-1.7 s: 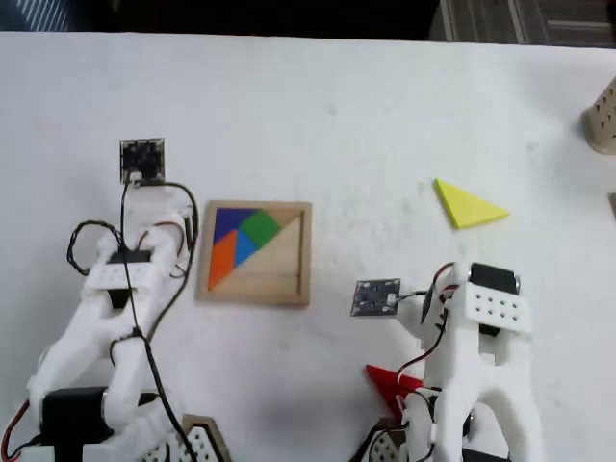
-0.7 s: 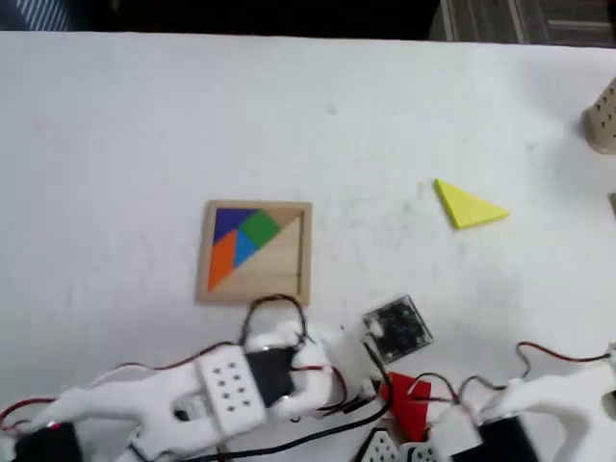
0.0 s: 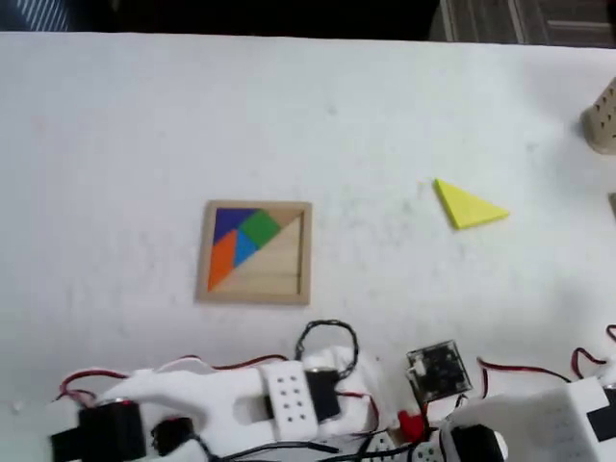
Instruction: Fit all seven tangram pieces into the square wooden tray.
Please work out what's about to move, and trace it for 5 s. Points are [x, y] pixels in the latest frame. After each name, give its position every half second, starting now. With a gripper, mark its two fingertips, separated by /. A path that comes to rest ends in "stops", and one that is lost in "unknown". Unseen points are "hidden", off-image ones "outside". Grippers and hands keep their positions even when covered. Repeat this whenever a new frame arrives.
red triangle tangram piece: [402, 395] [402, 395] [402, 396] [403, 398] [406, 403] [416, 409] [425, 407] [427, 403] [426, 401] stops
left gripper: [387, 424]/[382, 395] [392, 421]/[384, 392] [397, 418]/[386, 389] [399, 417]/[389, 389] [401, 416]/[395, 394] [412, 408]/[403, 388] [409, 389]/[399, 371] [415, 399]/[405, 382] [413, 379]/[402, 363] [387, 326]/[373, 312] [301, 289]/[285, 278]

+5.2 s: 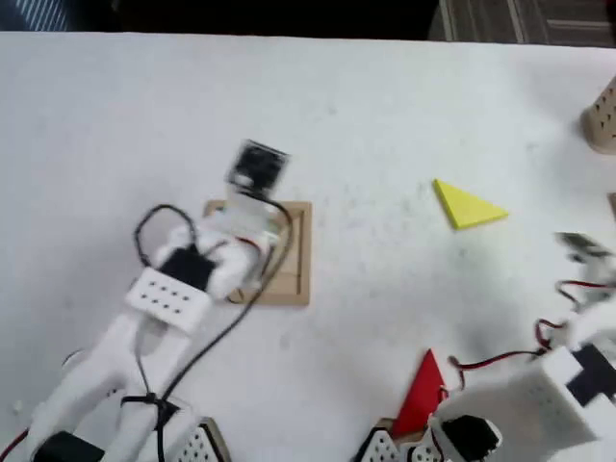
red triangle tangram piece: [424, 398] [424, 398] [424, 398] [424, 398] [424, 398] [426, 394] [434, 377] [444, 354] [422, 309] [407, 293] [407, 293]
left gripper: [254, 272]/[236, 265] [240, 267]/[221, 260] [225, 261]/[207, 256] [224, 261]/[206, 256] [224, 261]/[206, 256] [224, 261]/[206, 256] [224, 261]/[206, 256] [224, 261]/[206, 256] [224, 261]/[205, 256] [222, 260]/[204, 256] [238, 268]/[220, 263]
right gripper: [553, 371]/[568, 367] [492, 370]/[509, 364] [430, 370]/[450, 361] [428, 364]/[450, 357] [429, 357]/[454, 353] [416, 371]/[440, 363] [424, 364]/[445, 355] [428, 342]/[451, 330] [415, 297]/[446, 282] [392, 278]/[426, 260] [417, 294]/[449, 281]

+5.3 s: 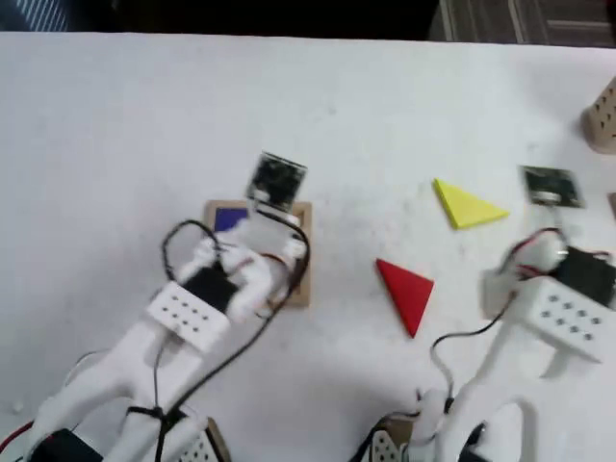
red triangle tangram piece: [407, 293] [407, 293] [407, 293] [407, 293] [408, 300] [411, 320] [413, 340] [420, 348] [425, 350] [424, 344] [418, 306]
left gripper: [270, 285]/[253, 277] [237, 271]/[218, 268] [203, 257]/[184, 259] [185, 248]/[166, 250] [174, 243]/[156, 245] stops
right gripper: [486, 313]/[520, 310] [442, 309]/[476, 299] [398, 305]/[432, 288] [394, 304]/[427, 287] [394, 307]/[423, 290] [397, 315]/[423, 301] [401, 334]/[425, 321] [415, 350]/[438, 335] [426, 360]/[448, 345] [428, 367]/[448, 355] [419, 327]/[438, 316]

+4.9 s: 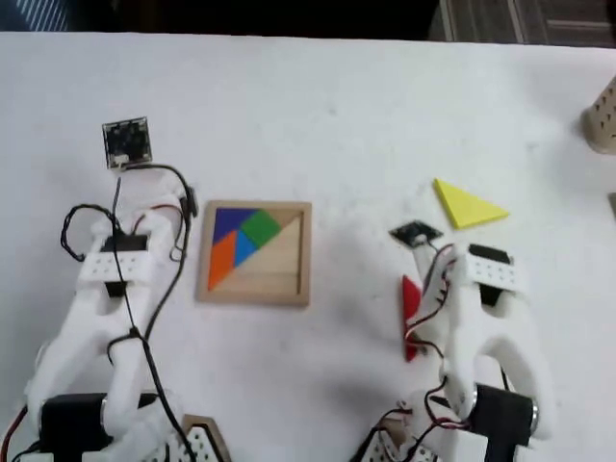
red triangle tangram piece: [419, 318] [416, 265] [418, 245] [418, 245] [418, 245] [418, 245] [418, 245] [418, 245] [418, 245] [418, 246] [416, 253]
left gripper: [175, 244]/[157, 245] [175, 244]/[157, 245] [175, 243]/[157, 245] [171, 240]/[153, 242] [183, 241]/[165, 243] [189, 243]/[171, 244] stops
right gripper: [421, 339]/[440, 328] [415, 282]/[436, 274] [398, 269]/[425, 261] [358, 282]/[393, 270] [386, 259]/[424, 255] [400, 246]/[438, 249] [399, 246]/[437, 249] [398, 245]/[436, 248] [397, 241]/[435, 244] stops

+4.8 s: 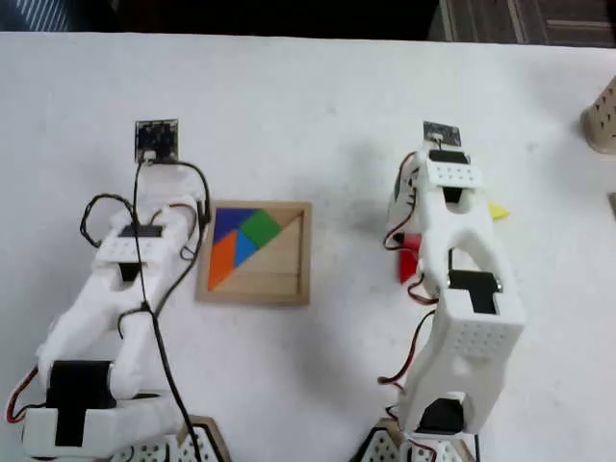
red triangle tangram piece: [418, 247] [413, 261] [413, 263] [413, 262] [412, 261] [413, 262] [414, 262] [419, 261] [424, 260] [424, 256] [418, 251]
right gripper: [398, 239]/[433, 240] [401, 238]/[431, 240] [396, 264]/[435, 269] [399, 259]/[433, 262] [392, 248]/[428, 262] [393, 253]/[428, 269] [392, 249]/[429, 266] [397, 252]/[432, 263] [405, 249]/[438, 258] [409, 242]/[441, 251] [404, 242]/[431, 249]

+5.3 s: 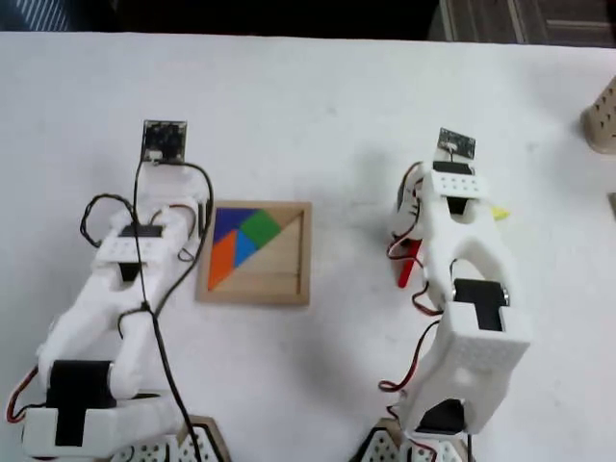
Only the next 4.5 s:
red triangle tangram piece: [415, 248] [391, 237] [367, 226] [297, 249] [258, 258] [250, 259] stops
left gripper: [192, 244]/[173, 244] [177, 245]/[159, 245] [163, 245]/[144, 246] [157, 245]/[139, 246] [156, 245]/[138, 246] [152, 243]/[134, 244] [149, 240]/[130, 241] [150, 238]/[132, 240] [135, 239]/[117, 243] [122, 240]/[105, 246]
right gripper: [404, 244]/[424, 248] [381, 242]/[399, 239] [357, 240]/[373, 229] [295, 267]/[295, 248] [262, 274]/[259, 252] [252, 276]/[251, 252] [250, 273]/[250, 246] [259, 249]/[262, 224] [272, 234]/[289, 220] [269, 234]/[294, 226]

